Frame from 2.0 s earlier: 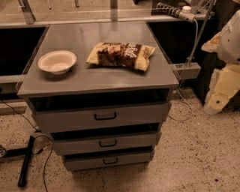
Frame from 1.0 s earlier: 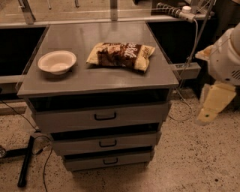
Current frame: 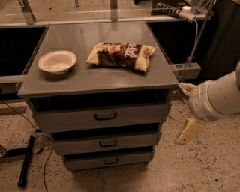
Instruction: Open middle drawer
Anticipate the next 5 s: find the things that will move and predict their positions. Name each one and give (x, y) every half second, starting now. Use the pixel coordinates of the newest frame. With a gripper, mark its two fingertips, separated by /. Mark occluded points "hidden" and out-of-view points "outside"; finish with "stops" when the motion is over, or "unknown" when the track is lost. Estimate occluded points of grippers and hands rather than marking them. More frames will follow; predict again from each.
robot gripper: (179, 85)/(178, 143) (173, 94)/(172, 148) (166, 101)/(166, 153) (156, 113)/(158, 161) (150, 124)/(152, 168) (146, 126)/(149, 169) (141, 129)/(142, 170) (137, 126)/(137, 163) (136, 125)/(136, 159) (136, 124)/(136, 157) (138, 123)/(136, 155)

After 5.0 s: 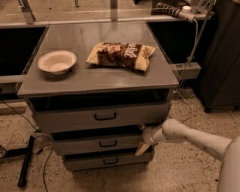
grey drawer with black handle: (106, 140) (106, 140) (106, 140) (106, 141) (106, 141) (106, 145) (106, 149) stops
robot gripper: (138, 123)/(136, 155) (137, 124)/(136, 154) (136, 124)/(136, 156) (133, 128)/(133, 150) (131, 132)/(131, 144) (134, 140)/(134, 150) (138, 148)/(138, 157) (138, 148)/(137, 156) (139, 142)/(139, 164) (141, 137)/(141, 169) (141, 141)/(140, 164)

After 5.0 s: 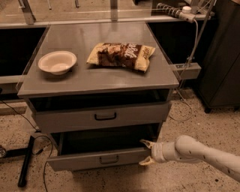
grey drawer with black handle: (106, 148) (106, 150) (106, 151) (106, 152) (106, 151) (106, 151) (105, 153) (106, 154) (106, 157) stops
robot gripper: (141, 141)/(140, 164) (140, 148)/(140, 160) (140, 150)/(140, 161) (140, 151)/(141, 162) (140, 150)/(140, 161) (139, 149)/(140, 161) (141, 149)/(141, 165) (142, 156)/(142, 166) (143, 161)/(143, 171) (144, 164)/(144, 174) (144, 163)/(144, 173)

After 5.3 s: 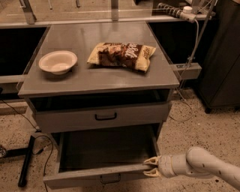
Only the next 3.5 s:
grey drawer with black handle: (107, 157) (107, 158) (107, 159) (107, 162) stops
robot gripper: (144, 162)/(144, 173) (146, 160)/(147, 181) (146, 164)/(146, 175) (148, 170)/(147, 180) (149, 174)/(148, 185) (149, 174)/(148, 185) (150, 165)/(151, 188) (151, 156)/(155, 190)

